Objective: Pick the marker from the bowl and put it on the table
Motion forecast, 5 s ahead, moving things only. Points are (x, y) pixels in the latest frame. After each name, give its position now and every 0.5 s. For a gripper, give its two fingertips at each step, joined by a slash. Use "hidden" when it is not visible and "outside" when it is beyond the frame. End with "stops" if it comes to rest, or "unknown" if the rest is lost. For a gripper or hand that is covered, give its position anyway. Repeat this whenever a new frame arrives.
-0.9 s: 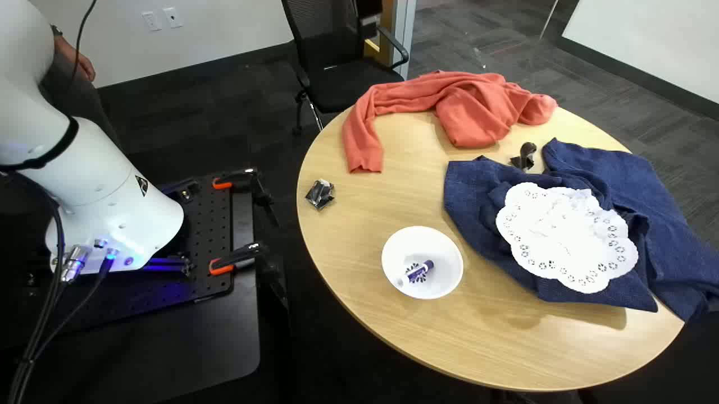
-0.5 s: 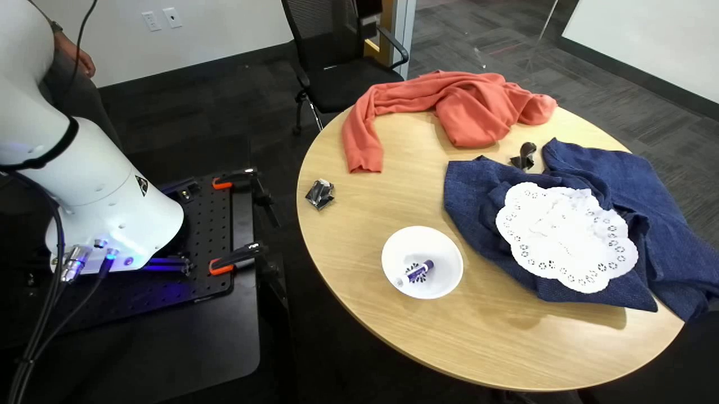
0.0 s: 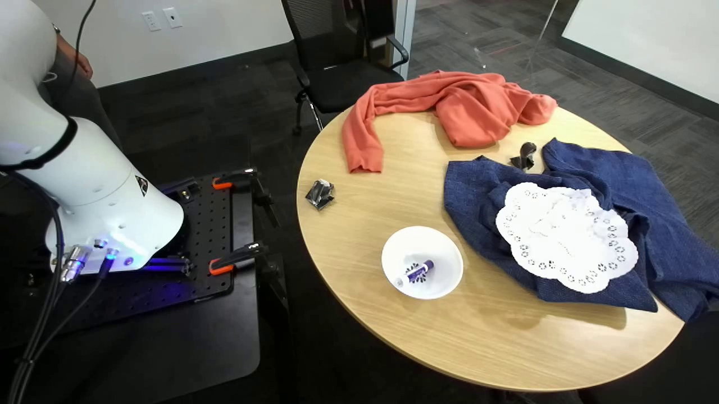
purple and white marker: (416, 273) (416, 273) (416, 273) (416, 273) (416, 273) (416, 273) (416, 273) (416, 273) (416, 273) (419, 274) (422, 240)
gripper: (380, 58)/(357, 20) (406, 138)/(374, 101) (439, 204)/(403, 166) (439, 232)/(406, 194) (440, 232)/(406, 195) (437, 250)/(399, 218) (430, 263)/(392, 233) (424, 272)/(398, 250) (428, 289)/(405, 268) (423, 283)/(416, 277) (431, 262)/(423, 256)

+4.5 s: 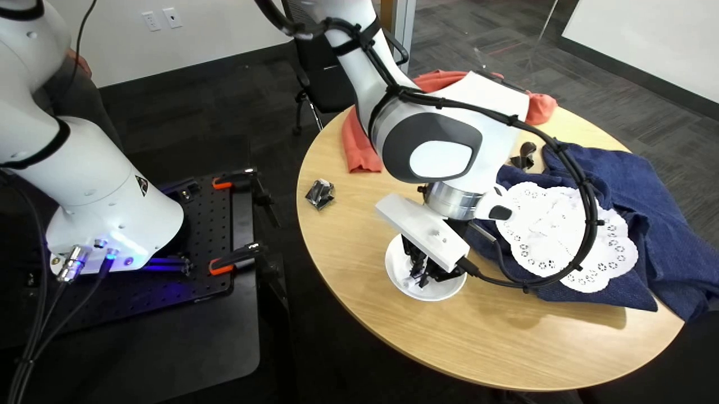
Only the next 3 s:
purple and white marker: (419, 276) (422, 242) (425, 209) (422, 187) (418, 180) (415, 185) (413, 189)
gripper: (423, 284)/(415, 277) (431, 264)/(423, 258) (434, 222)/(425, 217) (432, 181)/(423, 179) (418, 186)/(410, 185) (418, 193)/(409, 192) (418, 193)/(409, 192)

